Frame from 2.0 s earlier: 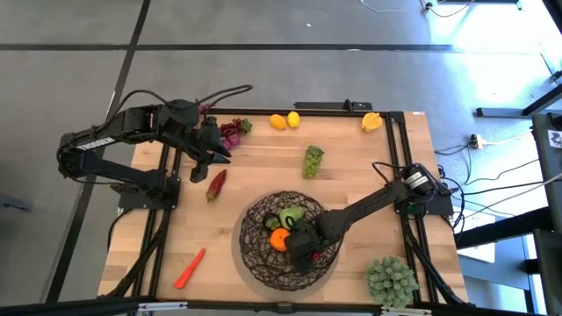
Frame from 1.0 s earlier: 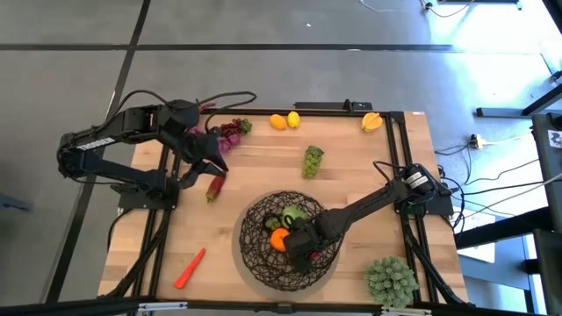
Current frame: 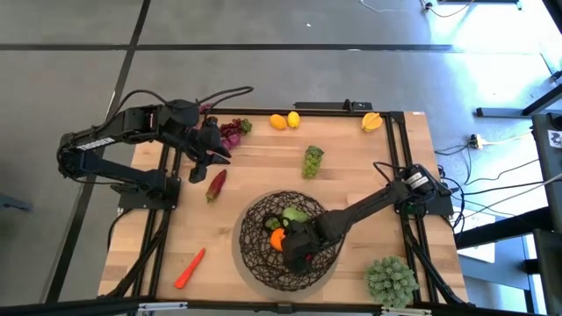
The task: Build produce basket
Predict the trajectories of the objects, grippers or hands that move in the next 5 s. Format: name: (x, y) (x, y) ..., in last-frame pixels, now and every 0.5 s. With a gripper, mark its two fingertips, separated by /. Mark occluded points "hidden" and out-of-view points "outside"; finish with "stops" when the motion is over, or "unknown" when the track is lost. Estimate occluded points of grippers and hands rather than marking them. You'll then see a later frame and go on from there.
robot's left gripper: (232, 157)/(231, 162) (232, 157)/(231, 162) (232, 157)/(231, 162) (232, 157)/(231, 162) (232, 157)/(231, 162) (232, 157)/(231, 162) (232, 145)/(232, 150) (232, 143)/(232, 148) (231, 140)/(232, 144) stops
robot's right gripper: (295, 261)/(306, 246) (296, 256)/(308, 242) (294, 257)/(308, 240) (288, 250)/(304, 233) (293, 220)/(310, 200) (288, 186)/(305, 167) (294, 162)/(315, 153) (296, 165)/(316, 159) (299, 167)/(318, 163) (290, 164)/(308, 160) (285, 163)/(303, 159)

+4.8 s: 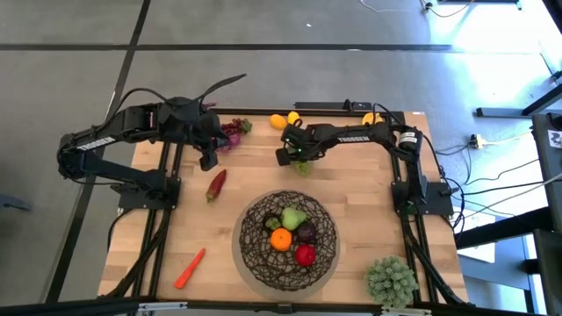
green grape bunch: (304, 160) (306, 160) (303, 159) (295, 154) (296, 167) (303, 200) (307, 223) (306, 223) (304, 220) stops
robot's right gripper: (284, 162)/(302, 159) (290, 162)/(306, 159) (294, 160)/(299, 158) (284, 154)/(287, 152) (290, 166)/(294, 163) (303, 204)/(307, 202) (305, 219)/(309, 216) (302, 221)/(306, 219) (299, 218)/(306, 214) (298, 218)/(307, 212) (297, 214)/(306, 208)

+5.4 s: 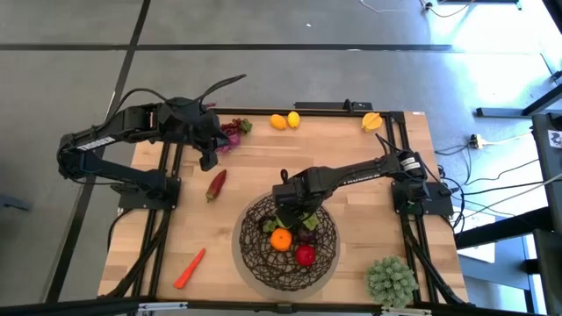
robot's right gripper: (298, 214)/(305, 209) (297, 213)/(306, 207) (296, 216)/(306, 210) (297, 215)/(305, 210) (296, 216)/(306, 209) (292, 215)/(302, 208) (295, 214)/(305, 206) (293, 214)/(301, 207) (291, 213)/(300, 204) (287, 215)/(296, 206) (286, 218)/(295, 209)

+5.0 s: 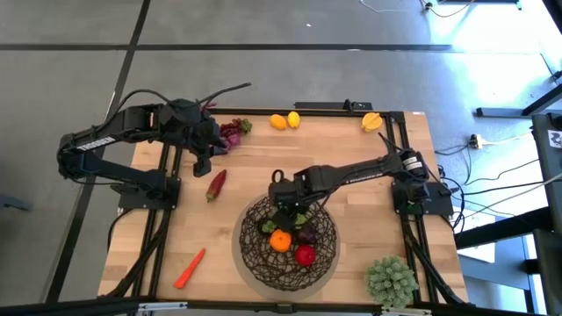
robot's left gripper: (228, 148)/(228, 152) (228, 148)/(228, 152) (228, 148)/(228, 152) (228, 150)/(228, 155) (228, 150)/(228, 155) (228, 154)/(228, 159) (228, 155)/(228, 160) (231, 146)/(231, 151) (244, 129)/(245, 133) (252, 122)/(254, 125) (255, 115)/(256, 118)
robot's right gripper: (286, 218)/(295, 209) (292, 219)/(300, 210) (293, 217)/(300, 209) (297, 222)/(305, 212) (296, 218)/(304, 208) (295, 220)/(303, 209) (291, 201)/(299, 189) (298, 159)/(307, 147) (300, 136)/(306, 125) (313, 103)/(324, 96) (301, 106)/(311, 102)

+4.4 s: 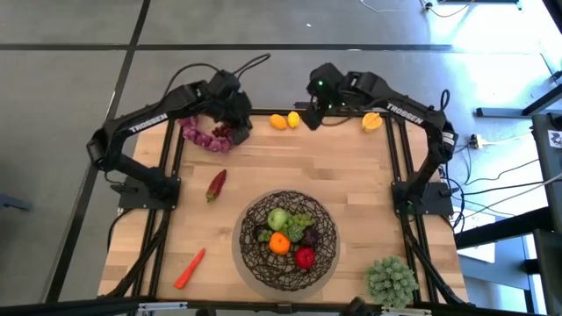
robot's left gripper: (252, 123)/(253, 126) (255, 115)/(256, 118) (256, 117)/(258, 120) (253, 113)/(255, 115) (242, 110)/(245, 112) (225, 124)/(228, 126) (215, 103)/(218, 105) (203, 101)/(206, 103) (205, 103)/(208, 105) (208, 100)/(211, 103) (209, 106)/(211, 108)
robot's right gripper: (309, 111)/(318, 101) (305, 104)/(314, 100) (297, 110)/(305, 106) (295, 112)/(303, 108) (294, 114)/(302, 109) (289, 121)/(294, 116) stops

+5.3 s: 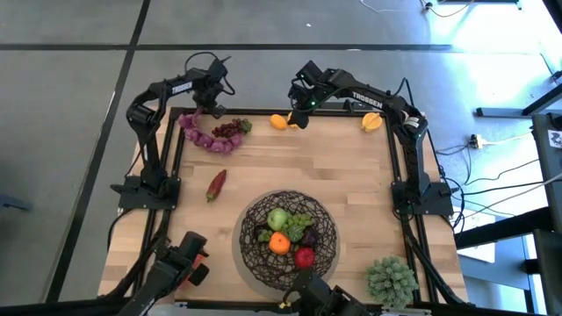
string of purple onions: (205, 134) (205, 134) (205, 134) (205, 135) (205, 133) (205, 132) (205, 130) (220, 153) (236, 184) (254, 226) (273, 269)
robot's left gripper: (204, 104)/(207, 106) (205, 104)/(208, 107) (206, 105)/(209, 107) (208, 107)/(208, 107) (209, 106)/(209, 106) (212, 93)/(212, 93) (207, 88)/(207, 88) (220, 92)/(220, 92) (240, 143)/(240, 143) (273, 194)/(273, 194) (286, 218)/(286, 218)
robot's right gripper: (288, 124)/(292, 117) (288, 124)/(292, 117) (288, 124)/(292, 117) (288, 124)/(292, 117) (292, 115)/(295, 107) (299, 108)/(302, 98) (308, 109)/(309, 99) (317, 109)/(317, 96) (317, 130)/(316, 118) (318, 138)/(316, 124) (326, 160)/(320, 147)

